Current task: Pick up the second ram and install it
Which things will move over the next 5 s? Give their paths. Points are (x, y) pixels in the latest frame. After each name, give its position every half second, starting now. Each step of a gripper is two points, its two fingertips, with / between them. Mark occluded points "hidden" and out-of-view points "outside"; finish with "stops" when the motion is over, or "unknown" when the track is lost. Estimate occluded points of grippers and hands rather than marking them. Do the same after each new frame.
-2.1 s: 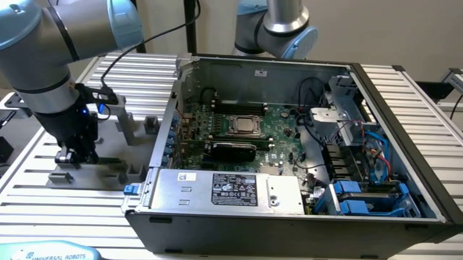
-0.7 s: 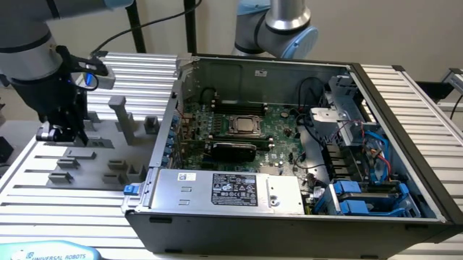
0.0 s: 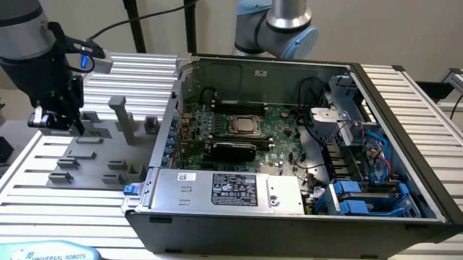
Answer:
green RAM stick: (75, 132) (79, 123) (84, 117) (92, 108) (102, 100) (113, 94) (126, 90) (139, 89) (153, 89) (168, 89) (182, 90)
gripper: (79, 132)/(78, 134) (82, 124)/(81, 126) (88, 116)/(88, 117) (97, 108)/(96, 110) (108, 101)/(107, 102) (119, 93)/(118, 95) (131, 90)/(131, 91) (146, 89)/(145, 90) (160, 89)/(159, 91) (174, 89)/(173, 91) (188, 90)/(188, 91)

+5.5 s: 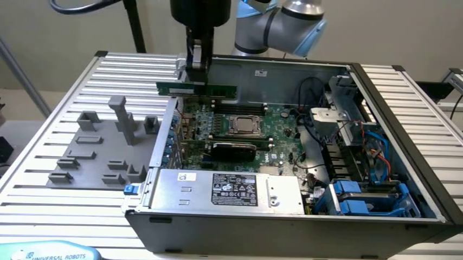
green RAM stick: (197, 90) (208, 90) (219, 90) (230, 90) (240, 90) (243, 91) (245, 92) (245, 94) stops
gripper: (202, 90)/(201, 92) (215, 91)/(215, 92) (228, 91)/(228, 92) (238, 91)/(238, 93) (243, 90)/(244, 91) (247, 91)/(247, 92) (248, 93)/(249, 94) stops

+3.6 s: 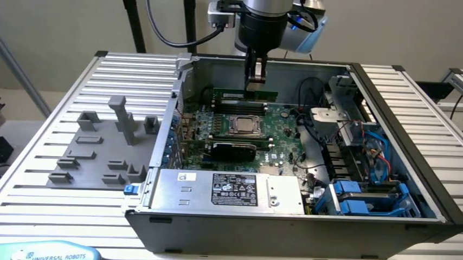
green RAM stick: (245, 95) (245, 96) (245, 97) (245, 98) (245, 99) (244, 101) (244, 105) (243, 108) (243, 112) (243, 116) (242, 119)
gripper: (248, 95)/(248, 96) (248, 95)/(248, 96) (248, 95)/(248, 96) (248, 95)/(248, 96) (248, 98)/(248, 99) (247, 101)/(247, 103) (247, 105)/(247, 106) (246, 109)/(246, 110) (246, 113)/(246, 114) (246, 116)/(246, 117) (246, 119)/(246, 120)

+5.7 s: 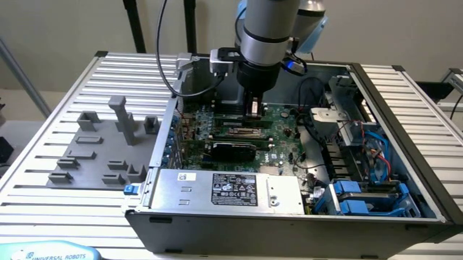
green RAM stick: (242, 123) (242, 126) (242, 129) (242, 131) (241, 132) stops
gripper: (246, 123)/(246, 124) (246, 126)/(246, 127) (245, 129)/(245, 130) (245, 130)/(245, 132) (244, 131)/(244, 132) stops

